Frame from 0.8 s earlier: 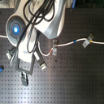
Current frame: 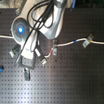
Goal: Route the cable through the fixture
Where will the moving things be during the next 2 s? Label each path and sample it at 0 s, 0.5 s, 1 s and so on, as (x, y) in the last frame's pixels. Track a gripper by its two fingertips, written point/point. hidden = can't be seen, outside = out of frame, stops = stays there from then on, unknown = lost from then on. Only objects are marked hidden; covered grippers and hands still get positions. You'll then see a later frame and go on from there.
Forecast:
robot's right gripper: (36, 40)/(36, 39) (31, 38)/(31, 37) (29, 36)/(29, 35) stops

